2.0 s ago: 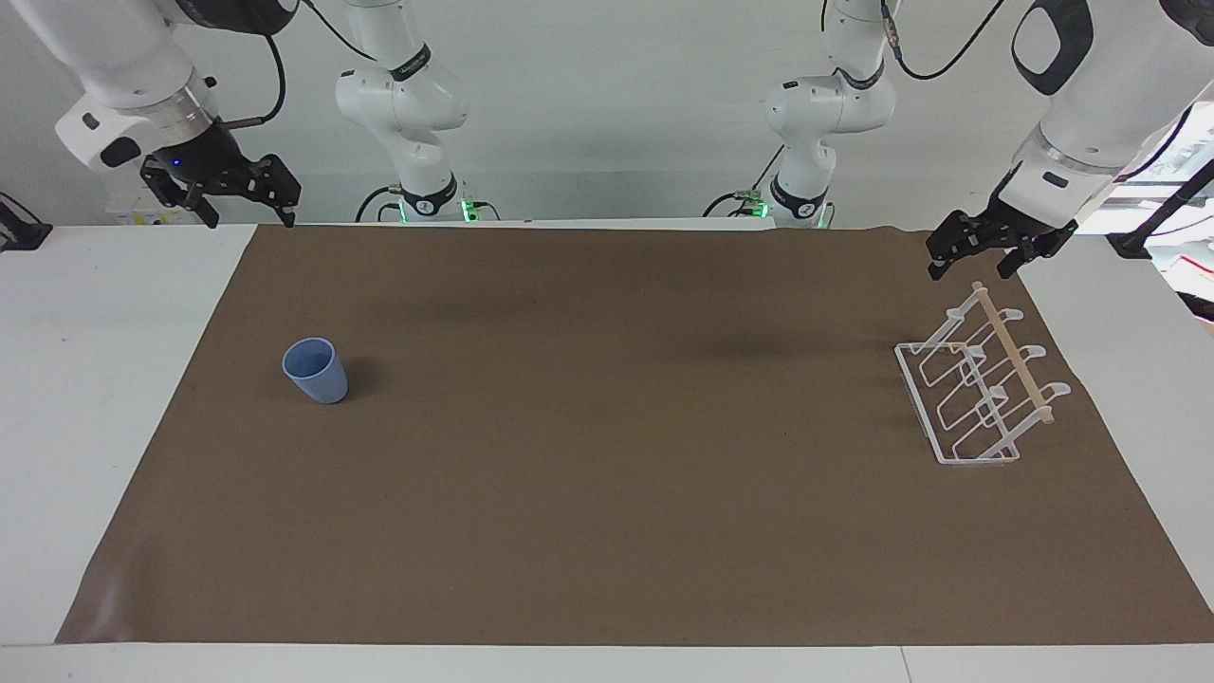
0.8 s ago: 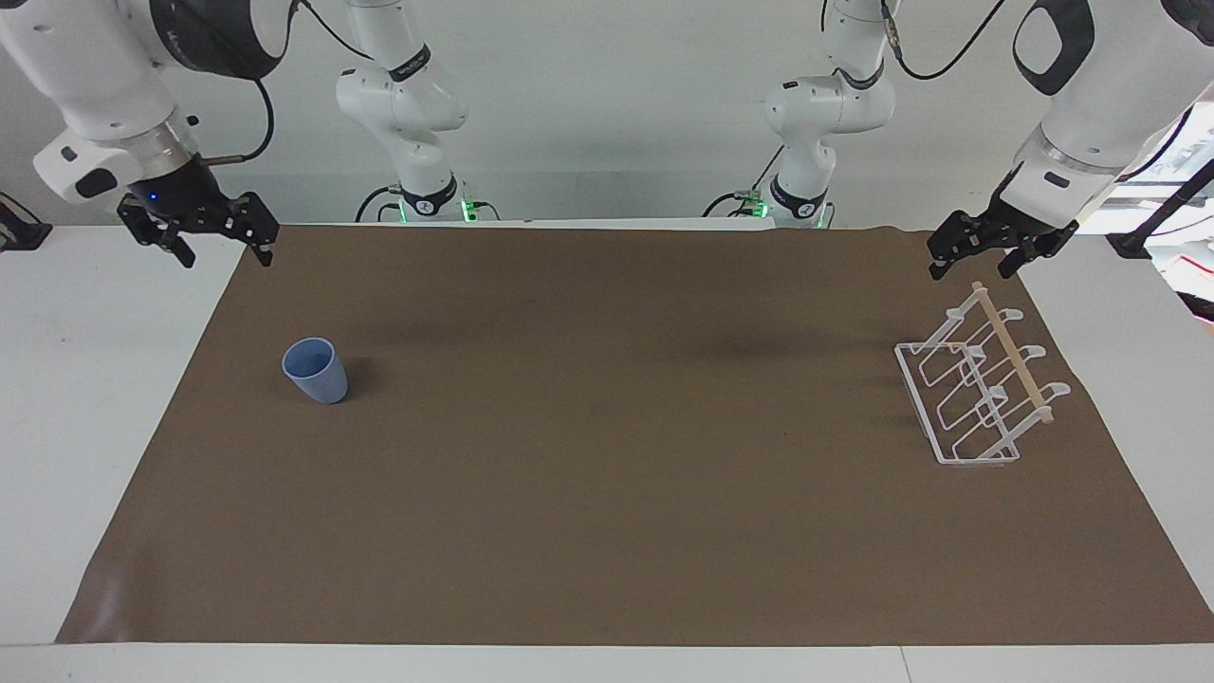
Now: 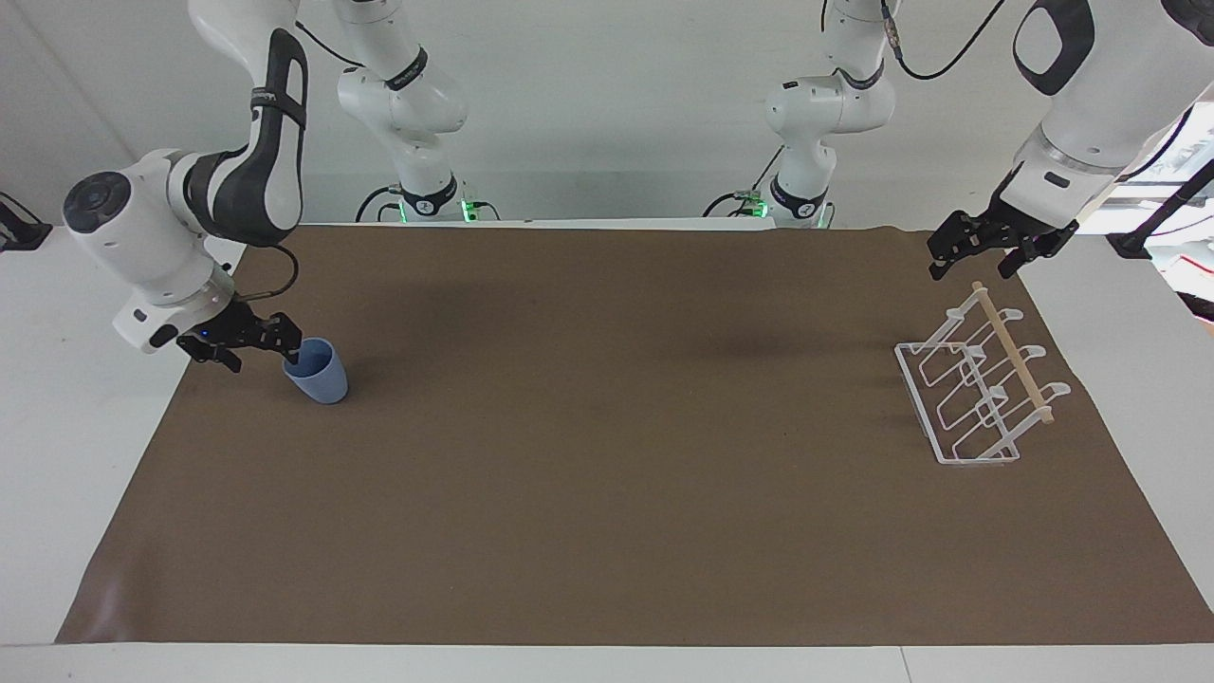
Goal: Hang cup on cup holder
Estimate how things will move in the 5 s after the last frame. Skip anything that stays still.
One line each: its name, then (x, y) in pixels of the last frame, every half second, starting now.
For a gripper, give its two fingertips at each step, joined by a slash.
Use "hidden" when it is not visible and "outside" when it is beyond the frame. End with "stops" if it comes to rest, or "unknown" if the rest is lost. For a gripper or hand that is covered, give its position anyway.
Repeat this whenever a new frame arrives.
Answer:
blue cup: (315, 370) (315, 370) (316, 370) (342, 359) (426, 340) (566, 315) (651, 291) (679, 277) stops
robot's left gripper: (938, 273)/(1003, 271) (938, 273)/(1003, 271) (938, 273)/(1003, 270) (922, 276)/(982, 268) (861, 283)/(898, 256) (806, 295)/(813, 256) (741, 313)/(743, 270) (773, 308)/(761, 256) (742, 291)/(731, 238) (678, 287)/(672, 236) (665, 299)/(660, 251)
robot's right gripper: (240, 366)/(294, 358) (266, 369)/(307, 361) (287, 369)/(304, 366) (290, 363)/(293, 362) (410, 350)/(413, 350) (549, 316)/(551, 316) (634, 293)/(636, 293) (660, 276)/(663, 276) stops

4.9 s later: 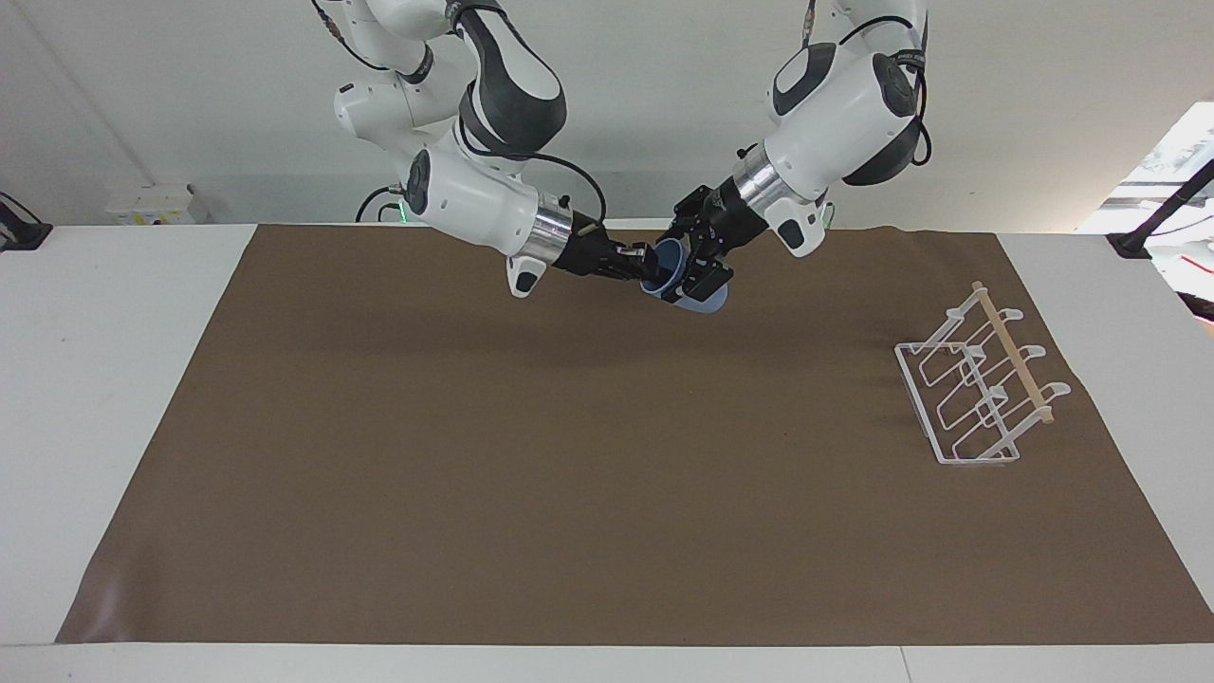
blue cup: (685, 277) (685, 277) (685, 277) (701, 290) (836, 317) (970, 342) (1024, 358) (1020, 370) (1019, 377) (1012, 386) (1000, 401)
robot's left gripper: (667, 296)/(662, 247) (663, 301)/(659, 259) (662, 301)/(658, 259) (682, 313)/(680, 274) (808, 345)/(815, 305) (956, 375)/(963, 325) (1024, 400)/(1019, 350) (1023, 404)/(1017, 355) (1020, 410)/(1014, 361) (1015, 416)/(1009, 368) (998, 430)/(997, 375)
robot's right gripper: (665, 277)/(666, 276) (663, 278)/(666, 278) (641, 284)/(666, 281) (470, 300)/(506, 293) (327, 308)/(386, 310) (239, 234)/(309, 242) (217, 218)/(291, 224) (224, 225)/(297, 229) stops

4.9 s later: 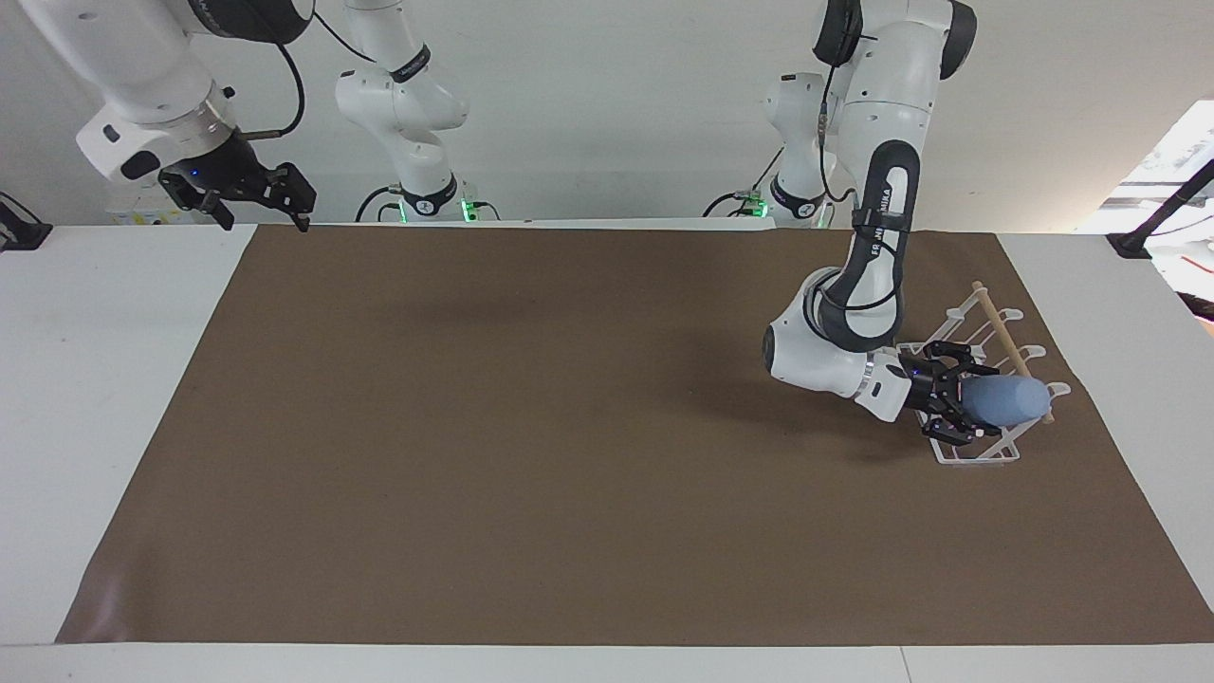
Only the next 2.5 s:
blue cup: (1002, 400) (987, 405) (975, 408) stops
robot's left gripper: (1001, 428)/(999, 375) (1000, 431)/(998, 375) (1031, 423)/(1023, 364) (1082, 356)/(1079, 291) (1052, 318)/(1084, 261) (975, 303)/(1027, 277)

